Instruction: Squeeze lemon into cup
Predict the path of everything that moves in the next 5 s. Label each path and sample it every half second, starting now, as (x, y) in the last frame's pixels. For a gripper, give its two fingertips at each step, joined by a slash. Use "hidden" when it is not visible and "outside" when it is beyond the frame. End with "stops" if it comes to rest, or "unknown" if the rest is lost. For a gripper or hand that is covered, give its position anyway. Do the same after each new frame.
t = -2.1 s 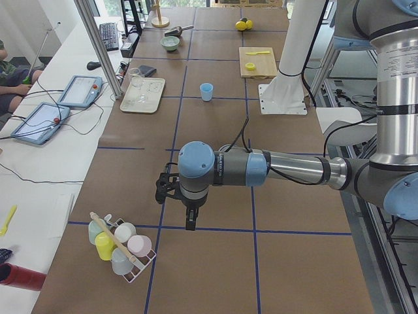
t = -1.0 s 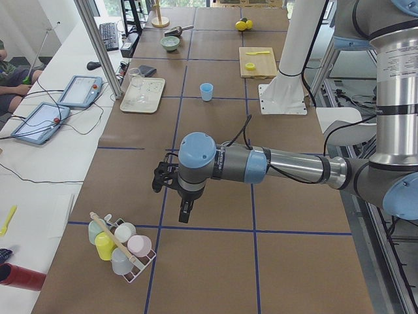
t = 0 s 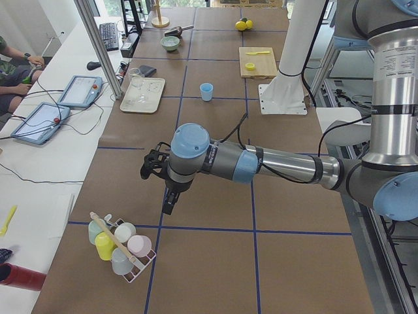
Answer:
robot's left gripper: (168, 210)/(178, 187) (169, 214)/(178, 190) (169, 214)/(178, 190) (169, 211)/(179, 189) (169, 210)/(179, 187) (169, 210)/(179, 187) (170, 210)/(180, 187) (171, 210)/(180, 188) (172, 210)/(181, 188) (177, 211)/(186, 188) (177, 211)/(187, 188)
robot's right gripper: (207, 3)/outside (207, 11)/(202, 7) (218, 26)/(214, 21) (233, 32)/(229, 28) (240, 48)/(237, 41) (247, 59)/(245, 53) (248, 69)/(246, 61) (249, 70)/(248, 63) stops

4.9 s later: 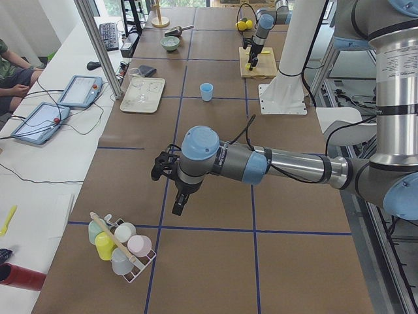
lemon slice: (250, 65) (250, 65) (249, 64) (249, 62) (248, 57) (235, 60) (221, 65) (205, 75) hidden hidden hidden
robot's right gripper: (251, 71)/(250, 65) (251, 70)/(250, 65) (250, 68)/(250, 65) (250, 63)/(250, 63) (248, 60)/(248, 59) (240, 65)/(240, 64) (222, 71)/(222, 71) (206, 82)/(206, 81) (205, 86)/(205, 82) (205, 87)/(206, 79) (202, 82)/(202, 72)

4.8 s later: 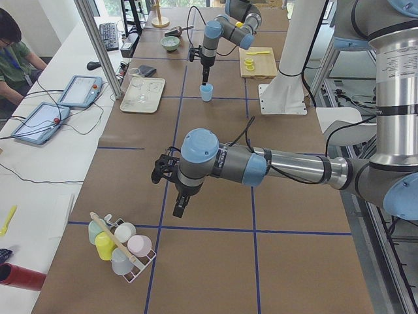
robot's left gripper: (178, 213)/(187, 190) (169, 203)/(181, 182) (147, 177)/(165, 161) (154, 152)/(169, 138) (168, 150)/(176, 135) (180, 155)/(185, 141) (187, 158)/(191, 147) stops
robot's right gripper: (205, 86)/(205, 77) (194, 68)/(193, 59) (185, 42)/(184, 34) (192, 24)/(190, 17) (200, 18)/(199, 11) (201, 17)/(200, 10) stops

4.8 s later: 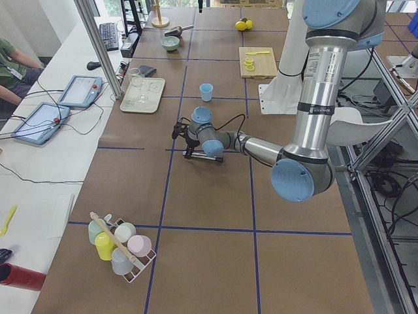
steel muddler with black tip: (203, 156) (203, 156) (204, 155) (202, 149) (198, 138) (196, 108) (194, 75) hidden hidden hidden (199, 66)
robot's left gripper: (187, 158)/(190, 149) (187, 158)/(190, 150) (188, 156)/(190, 152) (188, 152)/(190, 148) (184, 137)/(186, 133) (177, 104)/(180, 100) (179, 68)/(183, 64) (181, 46)/(186, 43) (190, 39)/(195, 37) (193, 49)/(198, 47) (192, 54)/(196, 53)
robot's right gripper: (201, 14)/(201, 7) (201, 14)/(201, 7) (201, 14)/(201, 7) (201, 14)/(201, 7) (201, 14)/(201, 7) (201, 13)/(201, 6) (201, 12)/(201, 5) (202, 10)/(202, 3) (206, 6)/(206, 0) stops

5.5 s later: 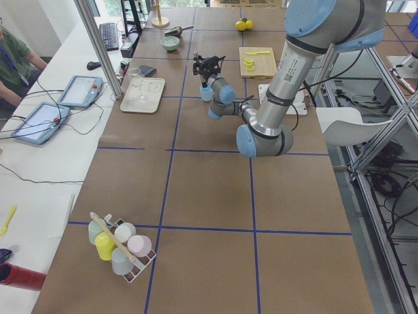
steel muddler with black tip: (201, 70) (203, 74) (203, 78) (200, 73) (196, 69) (196, 88) (195, 111) (198, 133) (204, 153) (204, 160) (202, 162)
robot's left gripper: (195, 59)/(199, 57) (198, 66)/(202, 64) (199, 66)/(203, 64) (195, 55)/(199, 53) (188, 57)/(192, 54) (184, 70)/(187, 67) (178, 98)/(180, 95) (183, 138)/(184, 134) (189, 159)/(190, 155) (189, 165)/(189, 161) (186, 164)/(187, 160)

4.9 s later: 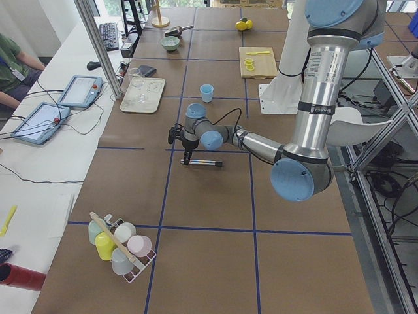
robot's left gripper: (186, 165)/(187, 160) (183, 165)/(187, 152) (165, 175)/(174, 162) (162, 214)/(175, 196) (180, 234)/(188, 211) (183, 236)/(191, 212) (186, 237)/(193, 213) (185, 234)/(192, 211) stops
robot's right gripper: (206, 5)/(206, 0) (206, 5)/(206, 0) (206, 5)/(206, 0) (206, 6)/(206, 1) (206, 6)/(206, 1) (206, 6)/(206, 1) (206, 6)/(206, 1) (209, 7)/(208, 1) (214, 8)/(213, 3) stops

